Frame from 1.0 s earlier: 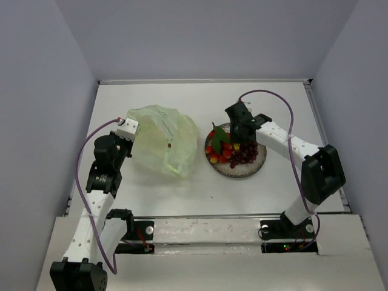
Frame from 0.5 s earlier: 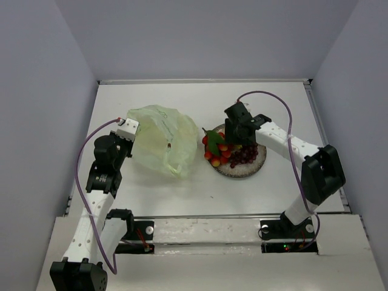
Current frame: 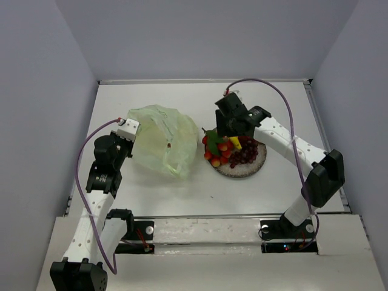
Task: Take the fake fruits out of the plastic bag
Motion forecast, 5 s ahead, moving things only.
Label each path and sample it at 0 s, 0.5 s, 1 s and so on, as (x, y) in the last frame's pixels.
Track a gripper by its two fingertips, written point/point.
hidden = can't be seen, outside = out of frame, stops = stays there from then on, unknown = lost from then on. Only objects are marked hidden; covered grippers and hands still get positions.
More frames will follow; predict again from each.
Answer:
light green plastic bag: (164, 140) (164, 140) (165, 139) (165, 137) (162, 137) (162, 141) (153, 144) (156, 144) (156, 144) (161, 142) (167, 132)
robot's left gripper: (129, 136)/(129, 136) (132, 136)/(132, 136) (133, 136)/(133, 136) (129, 141)/(129, 141) (135, 148)/(135, 148) (137, 146)/(137, 146) (134, 142)/(134, 142) (129, 141)/(129, 141) (129, 139)/(129, 139) (129, 139)/(129, 139) (128, 143)/(128, 143)
robot's right gripper: (221, 132)/(235, 131) (153, 140)/(159, 133) (153, 149)/(158, 145) (182, 130)/(189, 127) (178, 129)/(186, 125) (169, 143)/(178, 136) (153, 149)/(162, 139) (155, 132)/(166, 123) (144, 154)/(148, 150) (157, 144)/(161, 141) (179, 128)/(189, 124)

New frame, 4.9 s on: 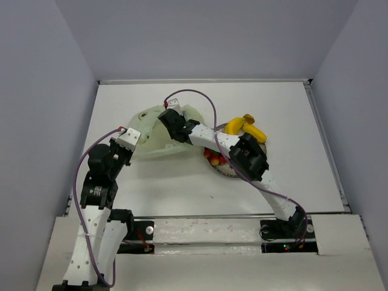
light green plastic bag: (166, 132) (169, 130) (169, 133) (168, 134) (167, 132) (167, 135) (165, 133) (164, 133) (164, 134) (163, 135) (159, 136)
round orange fruit: hidden hidden hidden hidden (169, 126) (153, 115) hidden hidden hidden hidden (242, 128)
robot's left gripper: (128, 141)/(128, 141) (123, 143)/(123, 143) (122, 137)/(122, 137) (124, 138)/(124, 138) (125, 136)/(125, 136) (120, 136)/(120, 136) (116, 134)/(116, 134) (117, 134)/(117, 134) (116, 134)/(120, 134) (113, 132)/(125, 135) (98, 109)/(125, 115)
robot's right gripper: (176, 130)/(185, 127) (184, 122)/(197, 115) (184, 136)/(197, 128) (183, 143)/(193, 137) (159, 126)/(170, 120) (143, 114)/(151, 106) (229, 111)/(242, 113) (233, 124)/(245, 126) (233, 128)/(246, 129) (230, 126)/(247, 127) (233, 100)/(254, 102)

